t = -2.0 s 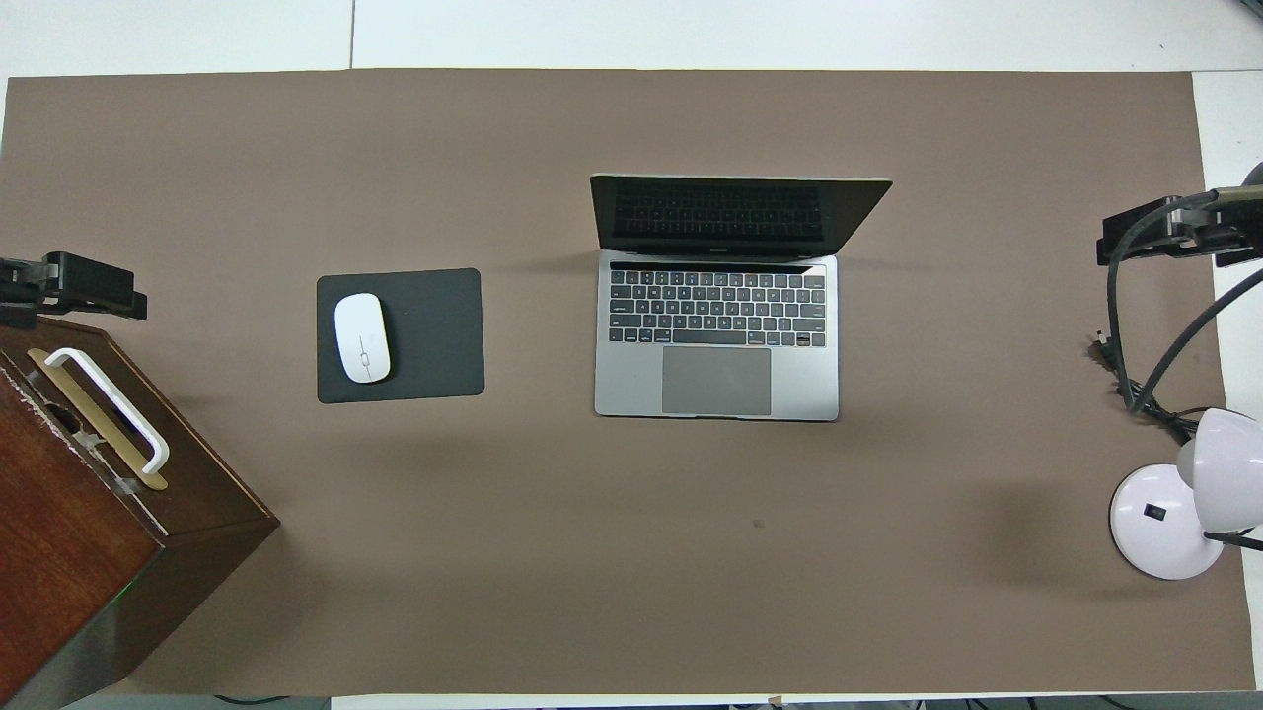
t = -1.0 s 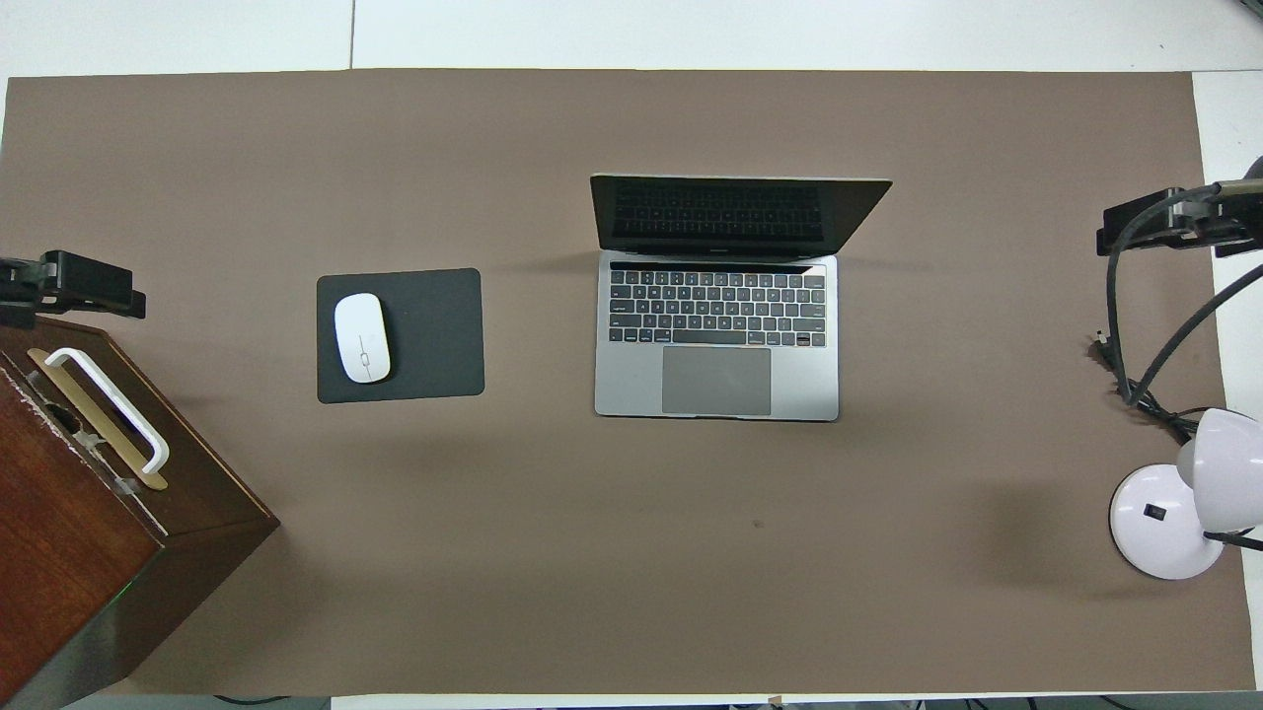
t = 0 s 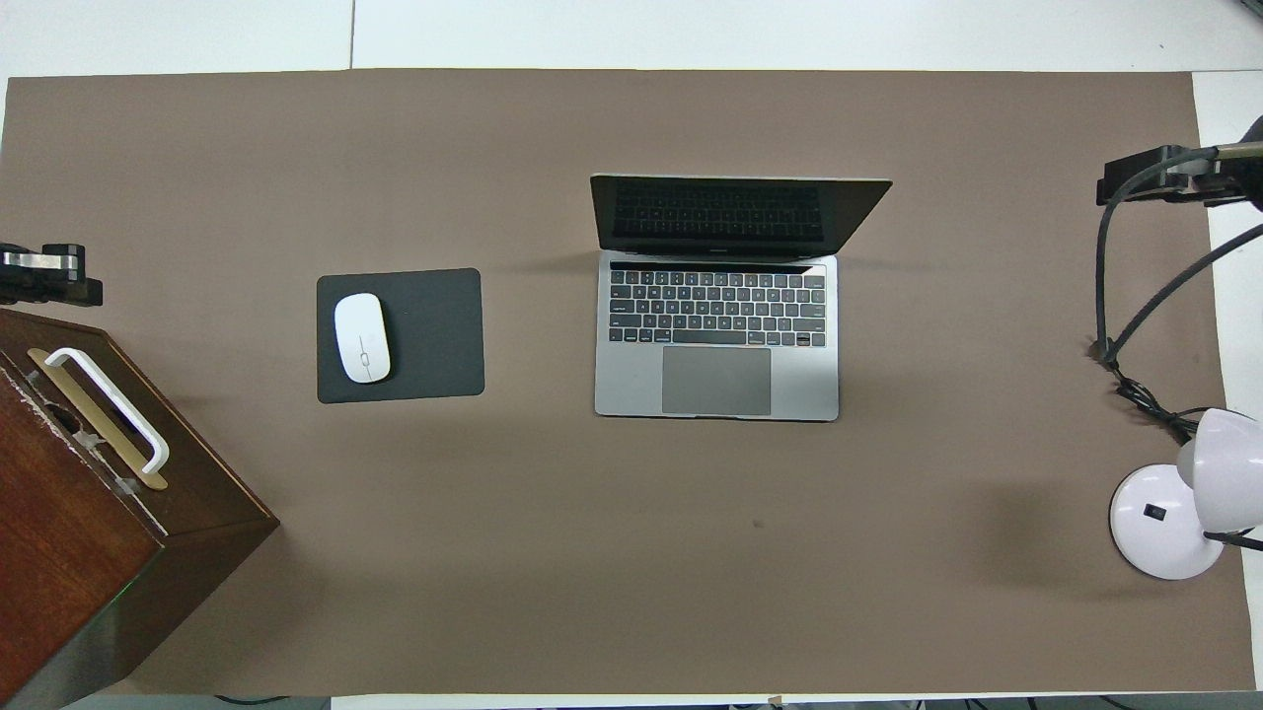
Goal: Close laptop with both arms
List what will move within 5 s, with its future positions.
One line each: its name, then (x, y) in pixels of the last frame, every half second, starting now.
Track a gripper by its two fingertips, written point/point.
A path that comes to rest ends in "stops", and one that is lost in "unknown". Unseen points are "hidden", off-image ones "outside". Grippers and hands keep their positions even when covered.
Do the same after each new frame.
robot's left gripper: (85, 293)/(84, 293) (85, 267)/(84, 267) (123, 243)/(122, 243) (266, 247)/(266, 247) (409, 300)/(408, 300) (509, 351)/(508, 351) (573, 364)/(573, 364) (585, 367)/(584, 367) (596, 363)/(596, 363) (614, 359)/(614, 358) (619, 365)/(618, 365)
robot's right gripper: (1209, 191)/(1107, 191) (1144, 152)/(1086, 152) (1050, 97)/(1050, 97) (946, 40)/(945, 40) (836, 23)/(835, 23) (775, 28)/(774, 28) (750, 54)/(749, 54) (732, 112)/(732, 112) (735, 146)/(734, 146) (734, 172)/(733, 172) (734, 203)/(734, 203)

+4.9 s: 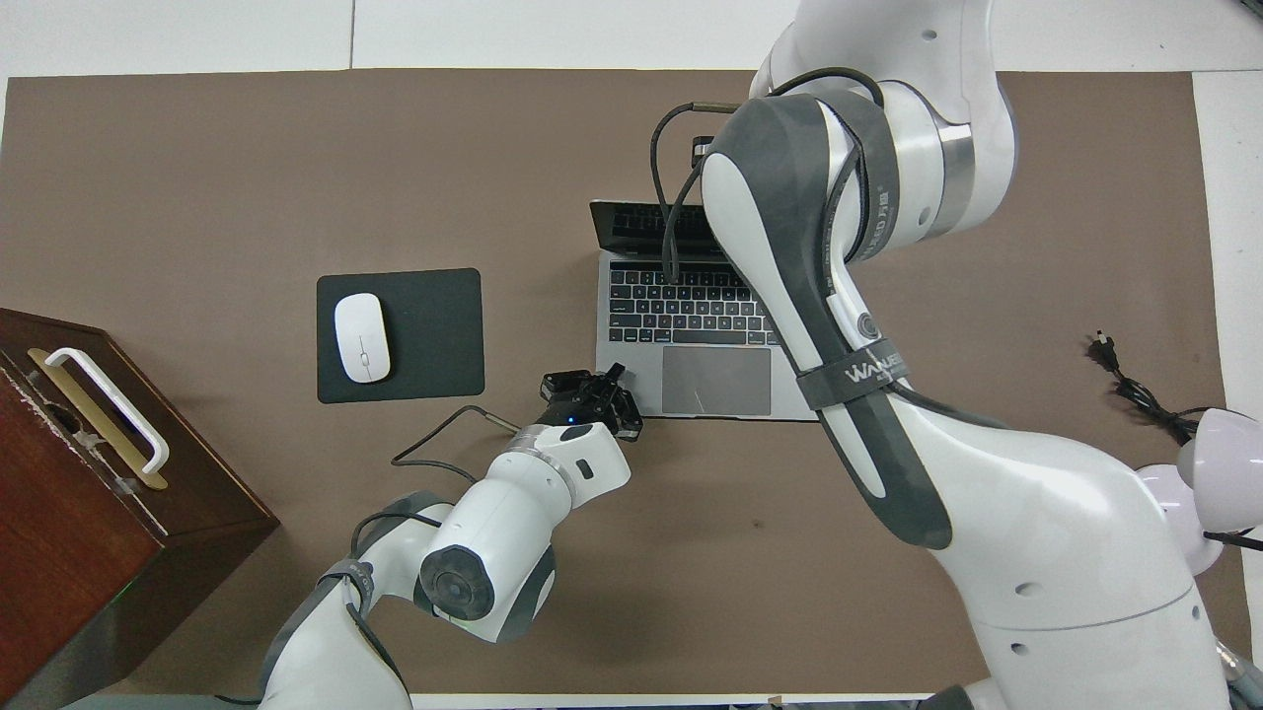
silver laptop: (724, 308) (722, 318) (721, 329) stops
robot's right gripper: (733, 195)/(732, 195) (739, 212)/(739, 212) (751, 233)/(750, 233) (767, 261)/(766, 261) (772, 284)/(771, 284) (778, 298)/(777, 298) (769, 318)/(768, 318) (763, 339)/(762, 339) (758, 354)/(758, 354) (761, 361)/(760, 361) (758, 370)/(757, 370)

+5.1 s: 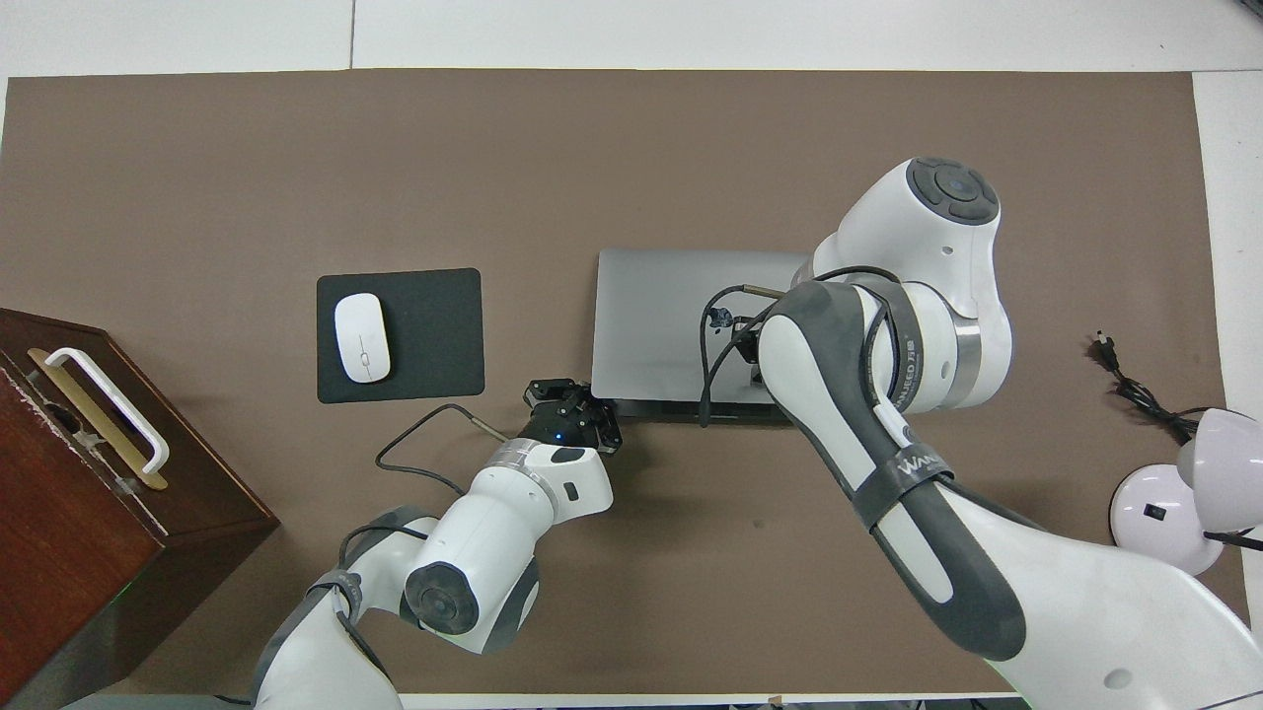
robot's left gripper: (600, 375)/(600, 375) (600, 375)/(600, 375) (600, 376)/(600, 375) (600, 376)/(600, 375) (600, 376)/(600, 375) (600, 376)/(600, 375) (600, 376)/(600, 375) (600, 376)/(600, 375) (600, 375)/(600, 375) (581, 386)/(581, 385) (508, 416)/(507, 416)
robot's right gripper: (758, 371)/(757, 371) (761, 376)/(761, 376) (764, 381)/(763, 381) (764, 383)/(763, 383) (764, 385)/(764, 385) (760, 386)/(759, 386) (757, 388)/(757, 388) (758, 389)/(757, 388) (768, 385)/(767, 385) (774, 378)/(773, 378) (818, 353)/(817, 353)

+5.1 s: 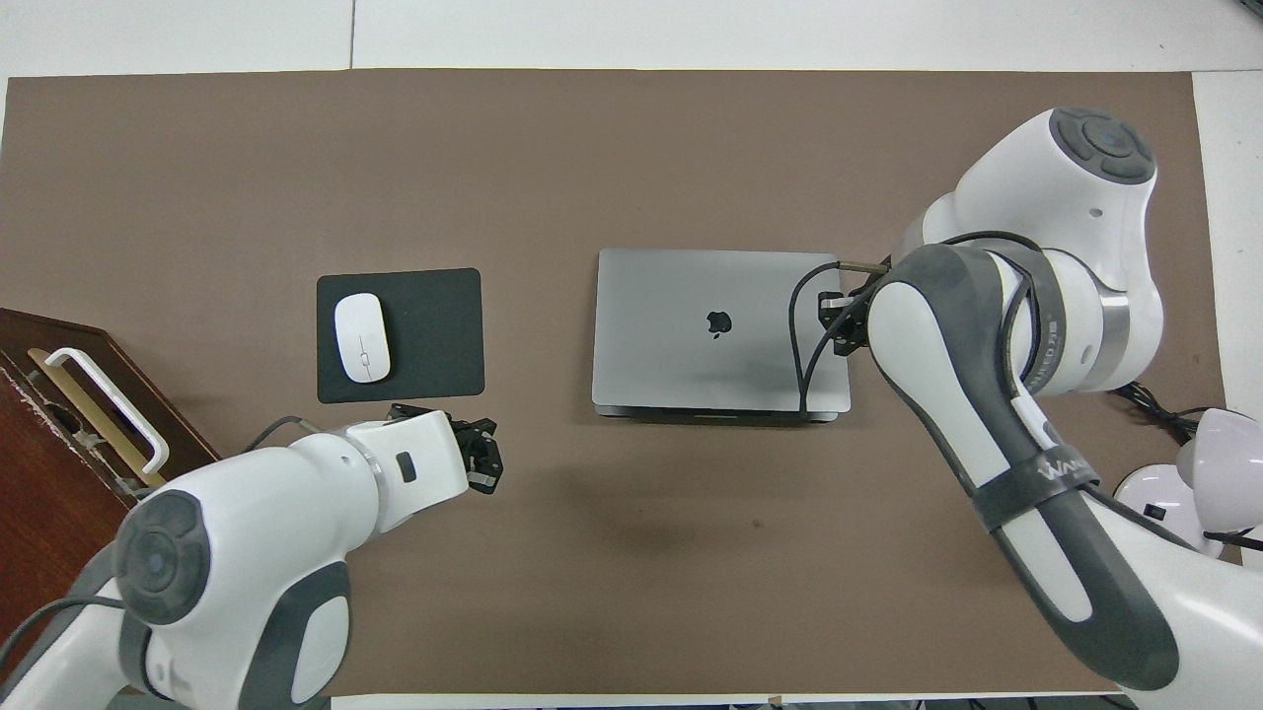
robot's left gripper: (484, 425)/(484, 425) (328, 436)/(327, 436) (180, 425)/(129, 414) (121, 399)/(3, 402) (77, 348)/outside (94, 305)/outside (97, 306)/outside (98, 306)/outside (106, 300)/outside (115, 300)/(3, 312) (120, 302)/(9, 314)
robot's right gripper: (841, 344)/(840, 344) (964, 300)/(964, 300) (1074, 250)/(1073, 250) (1151, 231)/(1099, 240) (1214, 230)/(1099, 239) (1233, 225)/(1115, 233) (1245, 228)/(1126, 237) (1239, 257)/(1122, 265) (1237, 313)/(1121, 321) (1239, 319)/(1122, 328) (1238, 325)/(1122, 333)

